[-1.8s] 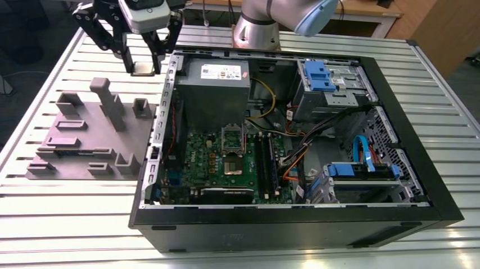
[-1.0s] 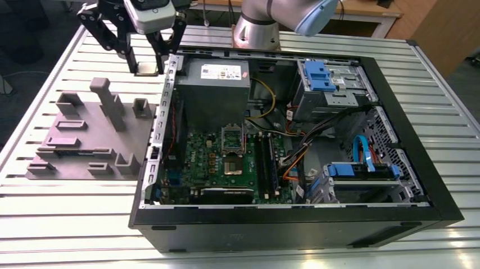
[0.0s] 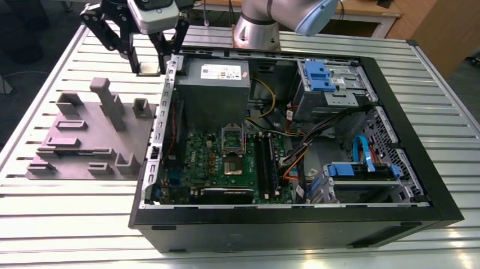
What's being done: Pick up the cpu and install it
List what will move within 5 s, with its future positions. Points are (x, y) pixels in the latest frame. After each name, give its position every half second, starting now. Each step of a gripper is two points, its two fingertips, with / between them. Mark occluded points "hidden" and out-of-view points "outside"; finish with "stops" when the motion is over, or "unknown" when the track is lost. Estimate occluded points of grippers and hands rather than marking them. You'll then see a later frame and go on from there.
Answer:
square silver CPU chip: (149, 69) (151, 70) (152, 71) (154, 72) (156, 72) (159, 72) (162, 72) (164, 72) (166, 72) stops
gripper: (163, 74)/(139, 74) (165, 74)/(141, 74) (167, 75)/(144, 74) (168, 77)/(144, 77) (170, 78)/(146, 77) (173, 78)/(149, 77) (175, 78)/(152, 77) (177, 78)/(154, 77) (179, 78)/(155, 77) stops

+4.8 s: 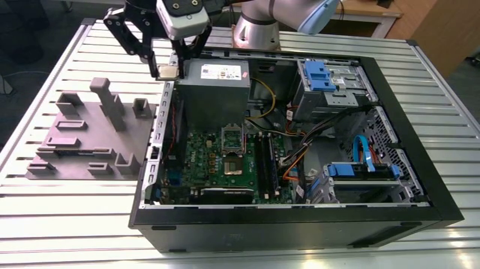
square silver CPU chip: (168, 72) (169, 73) (170, 73) (171, 73) (173, 73) (177, 73) (181, 73) (183, 75) (184, 76) (187, 77) (190, 77)
gripper: (181, 78)/(157, 77) (182, 78)/(158, 77) (183, 78)/(160, 77) (185, 78)/(161, 77) (186, 78)/(162, 77) (189, 78)/(166, 77) (195, 78)/(171, 78) (196, 80)/(173, 79) (197, 82)/(173, 81) (199, 82)/(175, 81) (203, 82)/(179, 81)

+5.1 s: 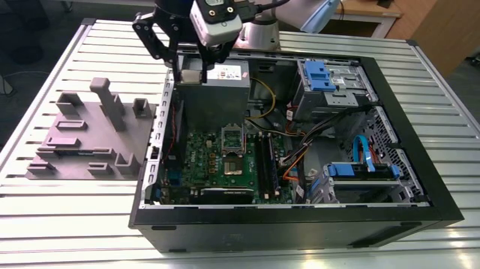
square silver CPU chip: (191, 77) (195, 77) (200, 77) (205, 77) (210, 78) (214, 78) (219, 78) (223, 78) (227, 78) (232, 78) (236, 78)
gripper: (204, 82)/(180, 81) (209, 82)/(185, 81) (214, 82)/(190, 81) (218, 82)/(195, 81) (222, 82)/(199, 81) (227, 82)/(204, 82) (231, 83)/(208, 82) (235, 83)/(212, 82) (239, 83)/(217, 82) (244, 83)/(221, 82) (248, 83)/(225, 82)

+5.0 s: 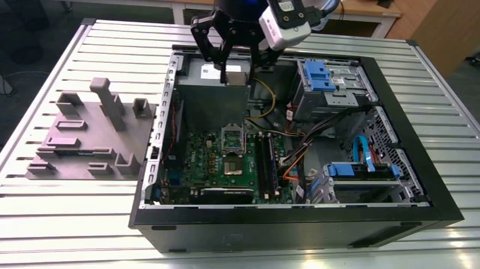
square silver CPU chip: (236, 78) (240, 78) (244, 79) (247, 79) (252, 79) (253, 79) (253, 80) stops
gripper: (248, 83)/(225, 82) (252, 83)/(230, 82) (256, 83)/(233, 82) (260, 83)/(237, 82) (263, 83)/(241, 82) (264, 83)/(242, 82) (265, 84)/(242, 83) (264, 85)/(242, 84) stops

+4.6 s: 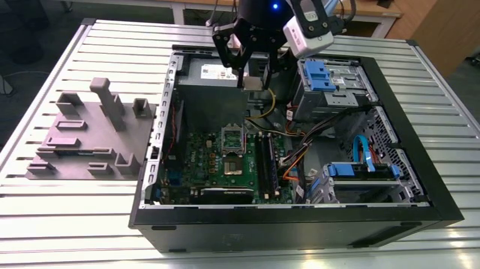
square silver CPU chip: (253, 84) (253, 84) (253, 85) (253, 85) (253, 85) (253, 85) (253, 86) (253, 88) (252, 93) (252, 99) (251, 103)
gripper: (264, 87)/(242, 86) (264, 88)/(242, 87) (264, 88)/(242, 88) (264, 89)/(242, 88) (264, 89)/(242, 88) (264, 89)/(242, 89) (264, 89)/(242, 89) (264, 91)/(242, 90) (264, 99)/(242, 98) (263, 104)/(241, 103) (263, 107)/(241, 106)

